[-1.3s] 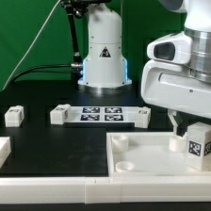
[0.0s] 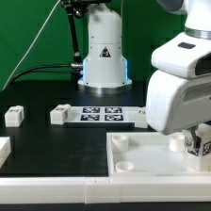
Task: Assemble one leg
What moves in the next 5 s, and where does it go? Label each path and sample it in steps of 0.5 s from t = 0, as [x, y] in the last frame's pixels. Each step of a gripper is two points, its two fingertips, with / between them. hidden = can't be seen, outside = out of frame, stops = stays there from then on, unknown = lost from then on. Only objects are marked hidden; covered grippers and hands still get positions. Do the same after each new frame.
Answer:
gripper: [194, 147]/outside [197, 146]/outside [192, 143]/outside [191, 141]/[209, 149] [184, 138]/outside [186, 141]/outside [185, 149]/outside [188, 150]/outside [194, 148]/[209, 144] [193, 145]/outside [192, 142]/[209, 149]

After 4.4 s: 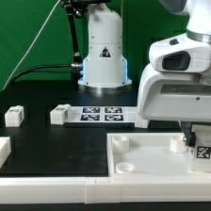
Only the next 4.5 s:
white table leg with tags: [201, 149] [201, 149] [201, 149] [200, 149] [200, 149] [197, 149] [185, 150] [186, 150] [197, 149] [202, 148]
white square tabletop: [159, 157] [159, 157] [159, 157] [159, 157] [159, 157] [156, 157] [145, 157] [146, 157] [156, 154] [159, 153]
gripper: [194, 145]/outside [192, 143]/outside [187, 140]/outside [188, 142]/outside [190, 150]/outside [186, 155]/[202, 137] [190, 150]/[198, 142] [188, 150]/[202, 144] [190, 147]/[209, 148] [190, 143]/[209, 149]

